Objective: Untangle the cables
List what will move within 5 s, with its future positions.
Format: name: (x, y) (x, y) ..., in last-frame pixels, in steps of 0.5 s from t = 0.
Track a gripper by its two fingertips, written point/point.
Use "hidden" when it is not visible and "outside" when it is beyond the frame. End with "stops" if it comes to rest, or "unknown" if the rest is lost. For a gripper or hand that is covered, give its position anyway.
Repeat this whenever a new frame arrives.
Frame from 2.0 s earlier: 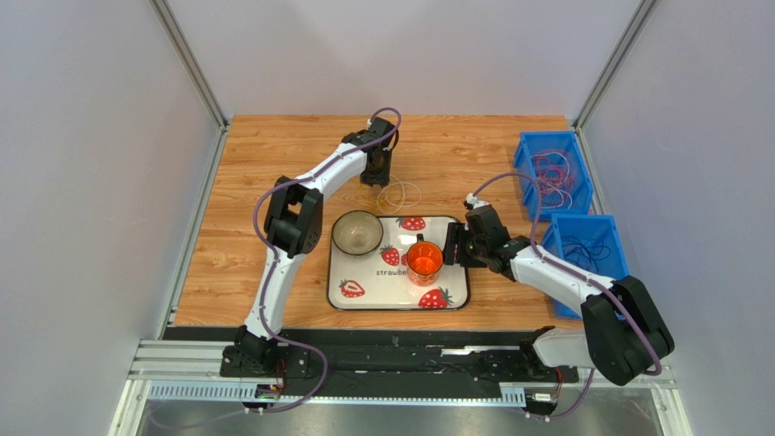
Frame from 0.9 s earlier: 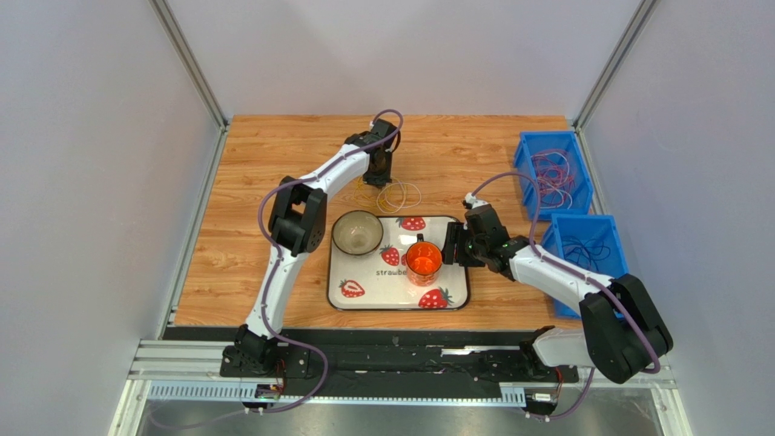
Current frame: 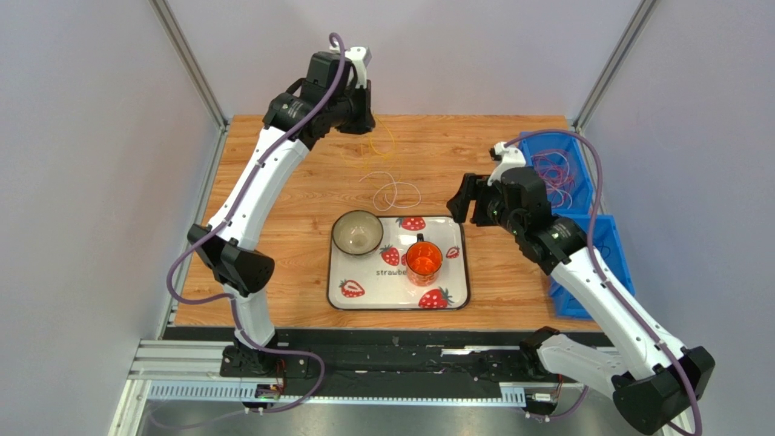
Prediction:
yellow cable: (381, 143) (387, 181) (379, 192) (381, 186) (378, 170) (375, 160) (374, 160) (374, 159) (377, 146) (388, 131) (394, 138)
robot's left gripper: (374, 124)/(374, 124) (386, 157)/(386, 157) (381, 168)/(381, 168) (381, 169)/(381, 169) (377, 145)/(377, 145) (381, 138)/(381, 138) (380, 136)/(380, 136) (380, 137)/(380, 137) (377, 132)/(377, 132) (377, 102)/(377, 102) (382, 126)/(382, 126)
robot's right gripper: (448, 205)/(474, 204) (424, 170)/(447, 167) (422, 152)/(435, 167) (396, 172)/(409, 183) (379, 205)/(395, 205) (379, 197)/(398, 189) (377, 193)/(398, 182) (384, 182)/(385, 182) (381, 132)/(381, 132) (387, 117)/(387, 117) (404, 84)/(404, 84)

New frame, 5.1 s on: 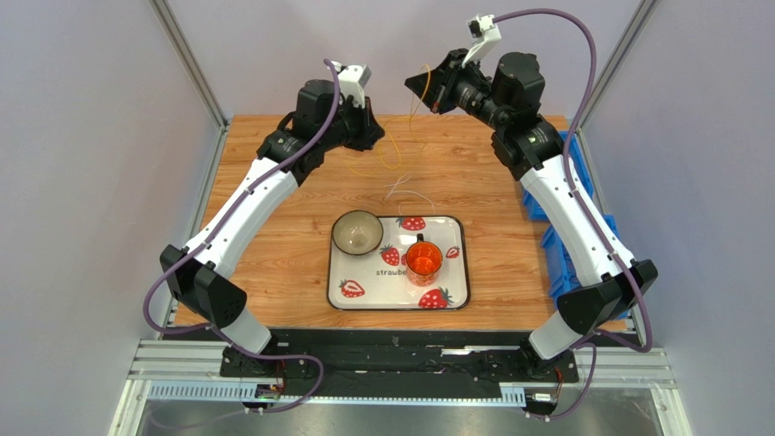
yellow cable: (396, 139) (463, 124) (507, 103) (520, 88) (517, 90) (514, 98) (522, 98) (515, 110) (519, 108) (524, 103) (563, 100)
white cable: (408, 196) (415, 195) (468, 183) (494, 200) (474, 198) (482, 197) (489, 207) (486, 207) (481, 208) (479, 211) (477, 217)
robot's left gripper: (384, 132)/(384, 132) (385, 137)/(404, 141) (374, 155)/(394, 160) (410, 172)/(425, 175) (448, 182)/(462, 188) (477, 186)/(493, 196) (470, 183)/(488, 194) (461, 179)/(479, 191) (482, 136)/(502, 149) (484, 156)/(501, 164) (421, 138)/(435, 141)
robot's right gripper: (409, 80)/(409, 80) (460, 58)/(460, 58) outside outside outside outside outside outside outside outside outside

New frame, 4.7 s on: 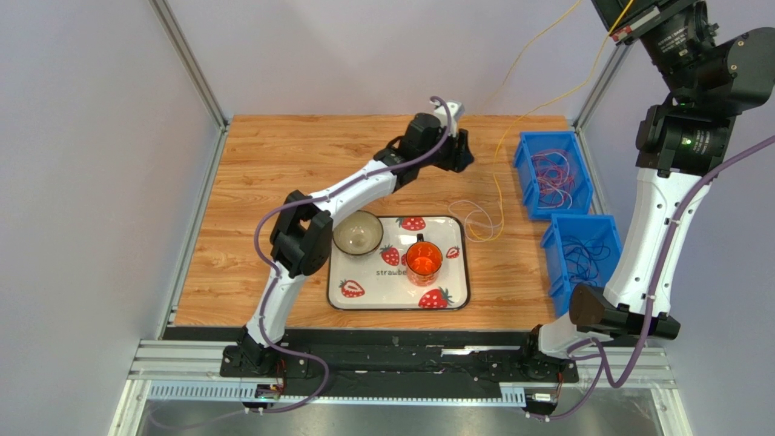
yellow cable: (532, 103) (593, 98) (589, 103) (587, 105) (593, 99) (606, 95) (591, 105) (581, 120) (570, 139) (561, 157) (556, 165)
robot's left gripper: (458, 152)/(472, 157) (407, 143)/(423, 145) (357, 154)/(376, 156) (295, 232)/(316, 236) (290, 241)/(310, 245) (288, 240)/(308, 244) stops
robot's right gripper: outside outside outside outside outside outside outside (626, 10)/(626, 10) (604, 44)/(604, 44) (590, 75)/(590, 75) (574, 103)/(574, 103)

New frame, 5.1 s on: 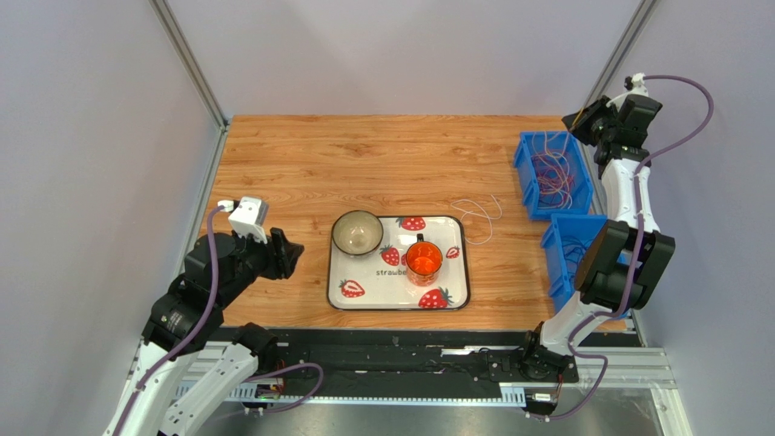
robot's right gripper: (566, 119)/(566, 119) (566, 141)/(566, 141) (557, 139)/(569, 144) (578, 148)/(597, 155) (570, 172)/(586, 185) (567, 139)/(580, 166) (557, 140)/(576, 163) (509, 168)/(533, 183) (465, 183)/(492, 188) (453, 193)/(481, 192) (455, 201)/(481, 199)

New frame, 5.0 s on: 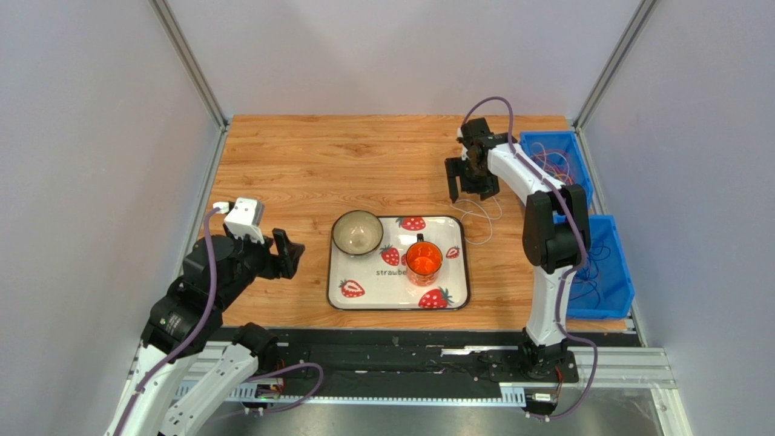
white cable: (478, 217) (478, 217) (475, 218) (461, 200) (445, 158) (453, 175) (476, 179) (533, 182) (568, 214) (584, 259) hidden
robot's right gripper: (454, 201)/(481, 199) (451, 207)/(472, 203) (450, 205)/(453, 205) (441, 184)/(441, 184) (439, 136)/(439, 136) (444, 145)/(444, 145) (471, 141)/(471, 141) (537, 139)/(537, 139) (599, 164)/(599, 164) (643, 192)/(643, 192) (639, 207)/(639, 207)

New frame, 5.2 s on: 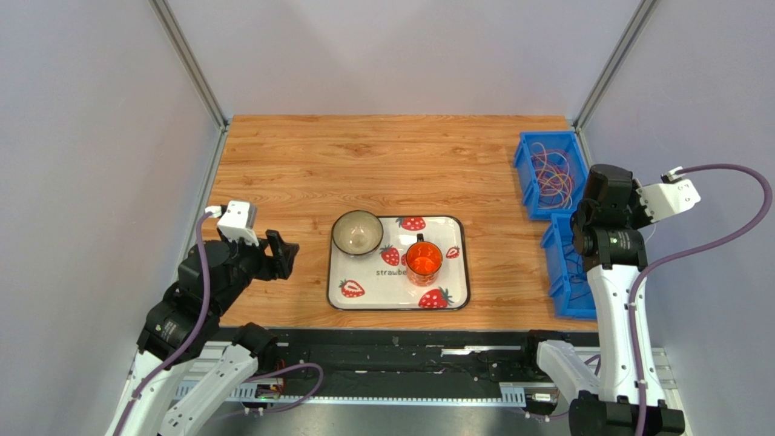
robot's left gripper: (269, 240)/(298, 244) (269, 240)/(298, 244) (273, 240)/(301, 243) (273, 240)/(301, 243) (273, 240)/(301, 243) (273, 240)/(300, 243) (271, 240)/(298, 244) (271, 240)/(299, 244) (273, 240)/(300, 243) (294, 229)/(322, 228) (301, 218)/(325, 217)
robot's right gripper: (633, 209)/(633, 209) (613, 214)/(613, 214) (599, 221)/(599, 221) (584, 229)/(584, 229) (579, 212)/(587, 220) (561, 193)/(569, 199) (514, 186)/(525, 191) (461, 212)/(473, 211) (452, 216)/(465, 215) (450, 214)/(464, 213) (446, 218)/(458, 215)

